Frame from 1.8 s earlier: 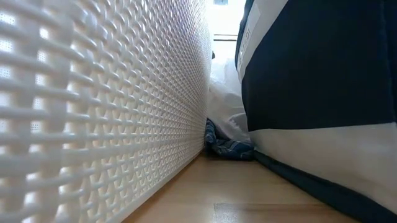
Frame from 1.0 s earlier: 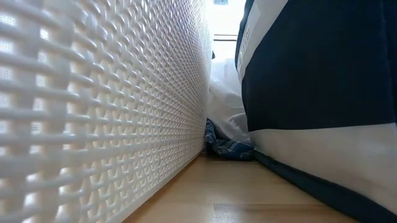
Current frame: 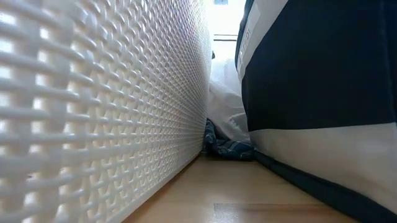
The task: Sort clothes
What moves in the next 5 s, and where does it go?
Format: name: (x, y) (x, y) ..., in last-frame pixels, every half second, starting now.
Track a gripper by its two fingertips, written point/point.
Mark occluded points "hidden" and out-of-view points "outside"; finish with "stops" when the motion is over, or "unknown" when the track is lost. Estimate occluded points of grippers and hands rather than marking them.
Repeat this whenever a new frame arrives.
white woven plastic basket: (102, 99) (101, 99) (101, 100) (101, 100) (101, 101) (103, 104) (104, 105) (114, 107) (117, 108) stops
white garment: (228, 104) (228, 104) (228, 104) (228, 105) (228, 105) (230, 105) (231, 105) (242, 106) (246, 107) stops
blue plaid shirt: (228, 141) (228, 141) (228, 141) (228, 141) (228, 141) (230, 142) (230, 142) (242, 142) (246, 142) stops

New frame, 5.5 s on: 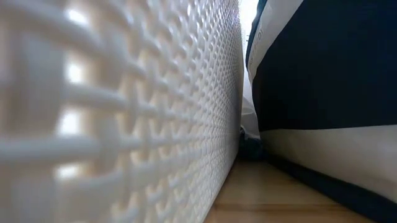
white garment: (246, 107) (246, 107) (246, 107) (246, 107) (246, 107) (246, 107) (246, 107) (247, 111) (247, 96) (247, 53) hidden
blue plaid shirt: (246, 142) (246, 142) (246, 142) (246, 142) (246, 142) (246, 142) (246, 142) (246, 142) (246, 142) (246, 134) (244, 131)

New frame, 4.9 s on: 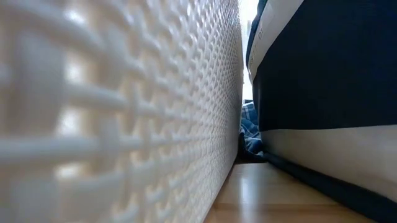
white woven plastic basket: (117, 108) (117, 108) (117, 108) (117, 108) (117, 108) (117, 108) (115, 108) (108, 106) stops

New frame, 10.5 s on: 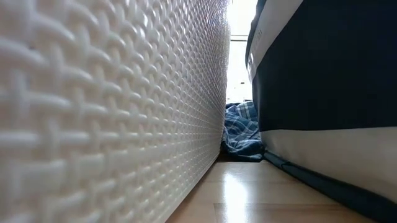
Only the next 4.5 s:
blue plaid shirt: (242, 131) (242, 131) (242, 132) (243, 136) hidden hidden hidden (244, 77) (242, 77) (241, 79)
black gripper: outside outside (244, 110)/(218, 113) (240, 125)/(226, 126) outside outside outside outside outside outside

